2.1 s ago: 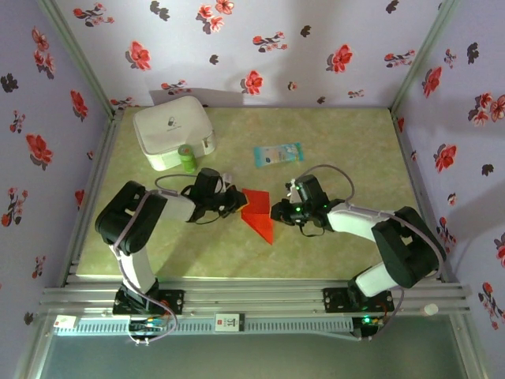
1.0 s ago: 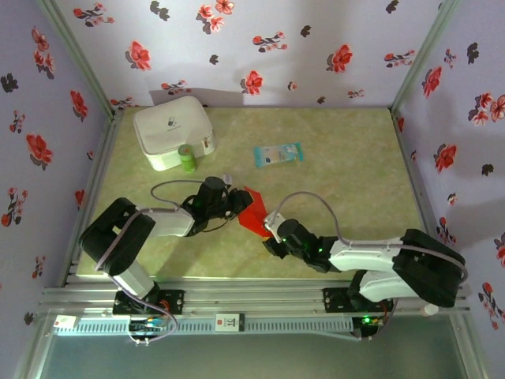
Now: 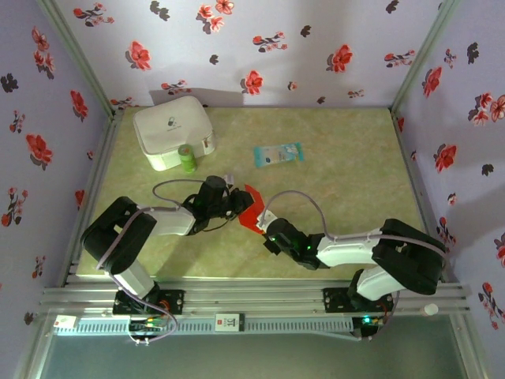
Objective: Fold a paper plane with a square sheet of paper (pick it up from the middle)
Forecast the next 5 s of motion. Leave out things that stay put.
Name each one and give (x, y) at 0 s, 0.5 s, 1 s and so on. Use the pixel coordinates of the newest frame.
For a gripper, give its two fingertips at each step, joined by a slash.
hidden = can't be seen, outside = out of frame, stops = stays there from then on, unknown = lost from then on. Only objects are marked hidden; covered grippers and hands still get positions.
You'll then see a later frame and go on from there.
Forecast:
robot's left gripper: (253, 201)/(255, 200) (252, 201)/(254, 200) (242, 199)/(247, 194) (238, 200)/(243, 196) (238, 200)/(241, 197) (238, 201)/(241, 199) (239, 203)/(242, 201) (247, 202)/(248, 202) (252, 202)/(253, 201) stops
robot's right gripper: (267, 229)/(270, 227) (268, 228)/(269, 228) (265, 229)/(265, 229) (264, 226)/(264, 226) (258, 225)/(258, 225) (256, 222)/(256, 222) (257, 222)/(257, 222) stops

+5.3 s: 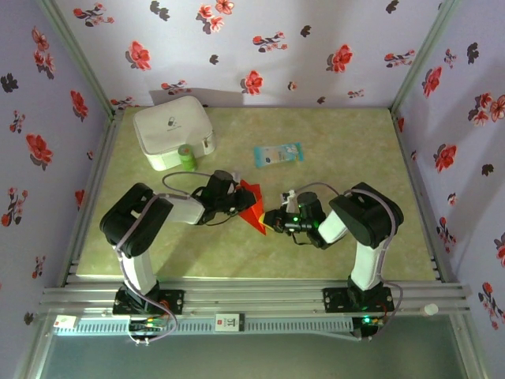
robot's right gripper: (261, 219)/(261, 219) (260, 220)/(260, 220) (260, 220)/(260, 220) (260, 220)/(260, 220) (260, 219)/(261, 220) (261, 222)/(263, 224) (262, 225)/(263, 225) (263, 228)/(266, 229) (265, 229)/(266, 229) (265, 229)/(266, 229) (264, 219)/(267, 221)

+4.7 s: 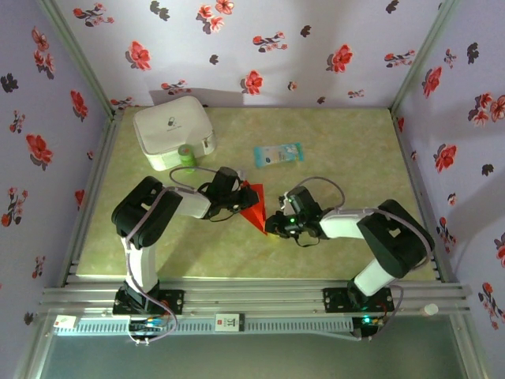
robot's left gripper: (258, 199)/(258, 199) (257, 200)/(258, 199) (257, 200)/(258, 199) (257, 200)/(258, 199) (257, 200)/(258, 199) (257, 203)/(259, 202) (259, 211)/(260, 210) (261, 210)/(261, 210) (262, 210)/(262, 210) (260, 214)/(261, 214) (260, 214)/(260, 214)
robot's right gripper: (265, 229)/(268, 230) (258, 214)/(258, 214) (255, 220)/(255, 220) (259, 223)/(259, 223) (261, 225)/(261, 225) (261, 225)/(262, 225) (261, 225)/(261, 225) (263, 224)/(263, 224) (278, 213)/(278, 214) (267, 222)/(267, 222) (263, 223)/(263, 223)

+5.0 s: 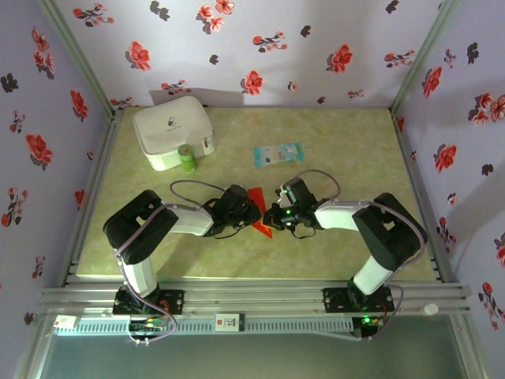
robot's left gripper: (260, 214)/(260, 214) (257, 213)/(258, 213) (257, 202)/(259, 202) (253, 203)/(255, 202) (246, 194)/(247, 194) (243, 191)/(244, 191) (235, 185)/(236, 184) (261, 192)/(262, 192) (262, 205)/(263, 205) stops

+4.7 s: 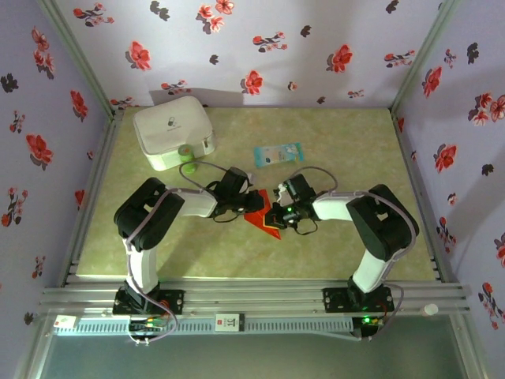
robot's left gripper: (262, 205)/(263, 204) (262, 205)/(263, 205) (262, 205)/(263, 205) (261, 205)/(262, 204) (261, 205)/(262, 204) (261, 204)/(262, 204) (265, 208)/(265, 208) (268, 216)/(268, 216) (266, 215)/(266, 215) (256, 203)/(256, 203) (242, 192)/(242, 192)
robot's right gripper: (265, 224)/(265, 224) (270, 231)/(270, 231) (276, 236)/(276, 236) (285, 245)/(286, 245) (270, 223)/(270, 223) (270, 227)/(270, 227) stops

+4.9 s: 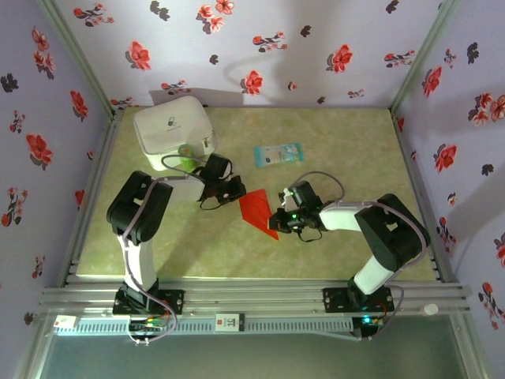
robot's left gripper: (244, 193)/(244, 193) (235, 188)/(235, 188) (256, 195)/(256, 195) (255, 204)/(255, 204) stops
robot's right gripper: (270, 227)/(270, 227) (270, 227)/(270, 227) (272, 229)/(272, 229) (270, 226)/(270, 226) (264, 224)/(264, 224) (273, 238)/(273, 238) (283, 238)/(288, 241) (280, 236)/(286, 240) (280, 240)/(284, 243) (277, 237)/(282, 241) (275, 234)/(280, 238)

